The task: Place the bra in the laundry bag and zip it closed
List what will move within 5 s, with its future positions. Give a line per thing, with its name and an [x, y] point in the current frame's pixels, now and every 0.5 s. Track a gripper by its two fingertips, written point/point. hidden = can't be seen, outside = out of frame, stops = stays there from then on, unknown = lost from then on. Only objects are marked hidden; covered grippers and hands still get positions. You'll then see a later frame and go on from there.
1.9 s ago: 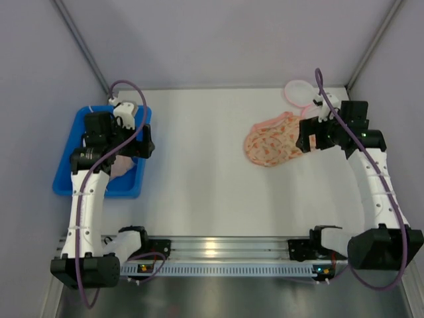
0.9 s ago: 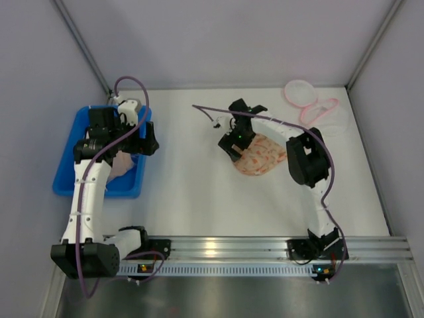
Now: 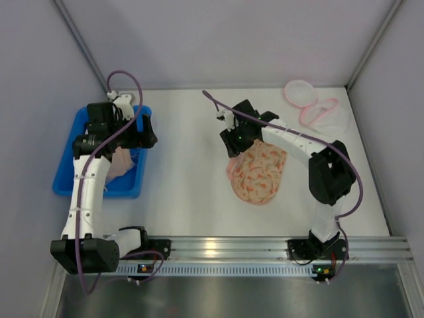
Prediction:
peach patterned laundry bag: [257, 170] [257, 170] [256, 170] [226, 158] [238, 156] [265, 159] [264, 155] [255, 145] [247, 139] stops
robot's left gripper: [134, 139]/[156, 139] [132, 139]/[155, 138] [132, 140]/[154, 139] [133, 141]/[156, 139] [139, 142]/[160, 141] [144, 143]/[164, 141] [142, 136]/[162, 133] [100, 142]/[120, 133] [99, 151]/[117, 146] [93, 137]/[109, 133] [102, 140]/[117, 135]
robot's right gripper: [230, 156]/[236, 151] [228, 161]/[235, 158] [224, 157]/[224, 157] [217, 128]/[217, 128] [282, 128]/[282, 128] [296, 153]/[316, 146] [275, 163]/[289, 153] [255, 150]/[270, 142] [248, 142]/[263, 134] stops

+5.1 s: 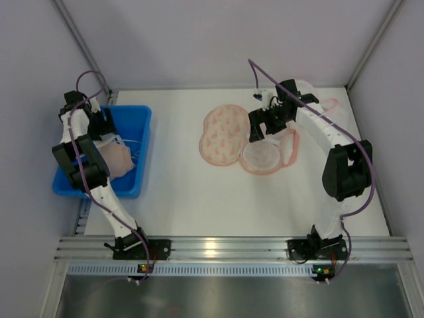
white satin bra: [106, 141] [106, 141] [105, 140] [105, 126] [128, 125] [158, 132] [185, 147] [198, 165] [205, 175] [206, 179] [208, 180]
robot's left gripper: [102, 139]/[118, 134] [106, 133]/[118, 130] [110, 133]/[110, 133] [92, 104]/[92, 104] [107, 83]/[107, 83] [148, 104]/[148, 104] [182, 124]/[182, 124] [194, 146]/[194, 146] [198, 158]/[198, 158] [201, 161]/[201, 161] [204, 160]/[204, 160]
robot's right gripper: [250, 141]/[265, 134] [250, 142]/[265, 135] [250, 142]/[265, 135] [249, 142]/[264, 135] [255, 134]/[271, 127] [260, 135]/[276, 129] [262, 138]/[277, 133] [251, 138]/[255, 129] [228, 137]/[225, 126] [219, 143]/[211, 133] [211, 153]/[211, 152]

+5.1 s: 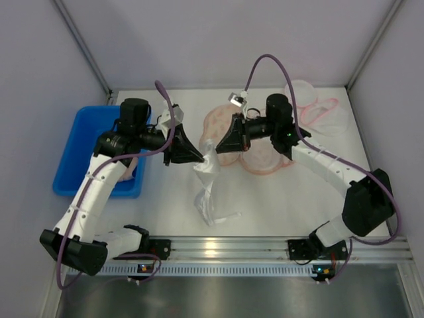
white satin bra: [208, 180] [245, 152] [276, 154] [247, 173] [228, 189] [213, 194] [212, 193] [214, 191] [215, 189] [218, 180] [218, 182]
robot's left gripper: [204, 159]/[204, 159] [203, 139]/[206, 149] [193, 118]/[204, 129] [170, 117]/[185, 123] [161, 133]/[175, 139] [174, 160]/[183, 169] [179, 176]/[182, 179] [178, 171]/[179, 171] [170, 158]/[177, 163] [173, 174]/[179, 179] [181, 177]/[188, 178]
robot's right gripper: [215, 150]/[215, 150] [256, 131]/[256, 131] [290, 125]/[290, 125] [232, 150]/[232, 150] [196, 168]/[199, 163] [230, 175]/[237, 167] [233, 186]/[240, 181] [240, 188]/[240, 188] [245, 184]/[245, 184] [243, 163]/[243, 163] [247, 172]/[247, 172]

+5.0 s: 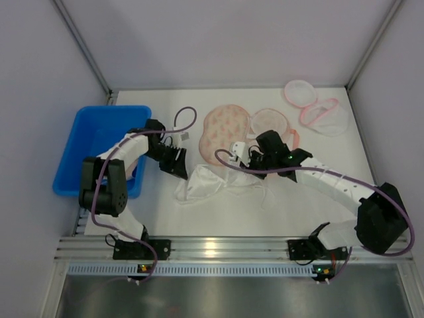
white satin bra: [218, 182] [215, 184] [219, 186] [219, 188] [219, 189] [218, 189] [217, 188] [224, 197] [229, 202] [229, 204] [229, 206]
robot's left gripper: [181, 176]/[187, 178] [184, 179]/[189, 180] [184, 178]/[184, 178] [199, 173]/[205, 178] [201, 175]/[201, 175] [191, 179]/[191, 179] [185, 172]/[185, 172] [178, 191]/[178, 191] [182, 218]/[177, 228] [185, 186]/[185, 194] [210, 205]/[210, 210]
robot's right gripper: [247, 171]/[247, 171] [249, 188]/[249, 188] [253, 200]/[253, 200] [254, 202]/[254, 202] [255, 203]/[255, 203] [257, 203]/[257, 203] [243, 192]/[243, 192] [246, 191]/[246, 191] [248, 191]/[248, 191] [253, 187]/[253, 187] [253, 190]/[254, 189]

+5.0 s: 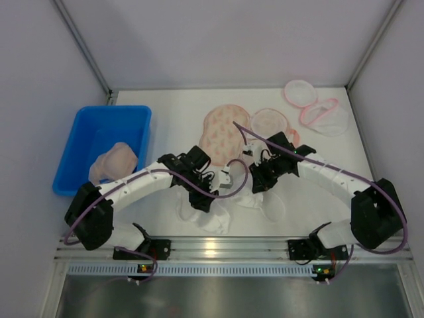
white satin bra: [229, 206] [229, 206] [229, 206] [230, 207] [232, 207] [235, 206] [233, 203] [229, 180] [229, 175] [228, 207] [230, 208]
robot's left gripper: [208, 205]/[209, 211] [185, 192]/[188, 198] [174, 192]/[178, 197] [176, 189]/[180, 192] [184, 194]/[186, 199] [198, 204]/[201, 211] [204, 208]/[204, 208] [196, 178]/[196, 178] [189, 167]/[189, 167] [187, 200]/[185, 210] [186, 192]/[187, 203]
robot's right gripper: [253, 191]/[255, 190] [254, 173]/[258, 165] [244, 187]/[246, 177] [247, 192]/[246, 189] [251, 186]/[251, 186] [254, 187]/[254, 187] [255, 186]/[255, 186] [255, 167]/[255, 167] [255, 157]/[255, 157] [262, 210]/[253, 196] [279, 183]/[280, 164]

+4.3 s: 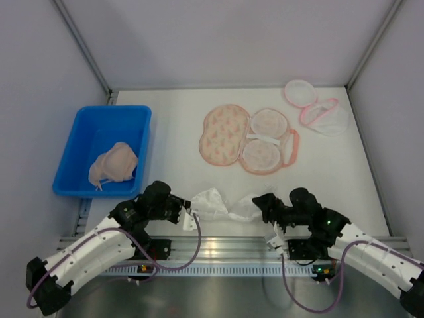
robot's left gripper: [188, 203]/[187, 210] [186, 191]/[186, 202] [176, 187]/[180, 197] [167, 181]/[173, 189] [164, 183]/[170, 189] [159, 188]/[166, 193] [154, 196]/[162, 202] [155, 195]/[162, 201] [158, 198]/[158, 198] [163, 187]/[169, 193] [161, 192]/[168, 198]
robot's right gripper: [262, 212]/[253, 201] [270, 181]/[269, 160] [281, 197]/[283, 186] [272, 190]/[274, 186] [283, 170]/[283, 170] [291, 167]/[291, 167] [289, 176]/[292, 169] [286, 182]/[294, 166] [284, 183]/[292, 167] [282, 185]/[292, 165] [282, 186]/[293, 165]

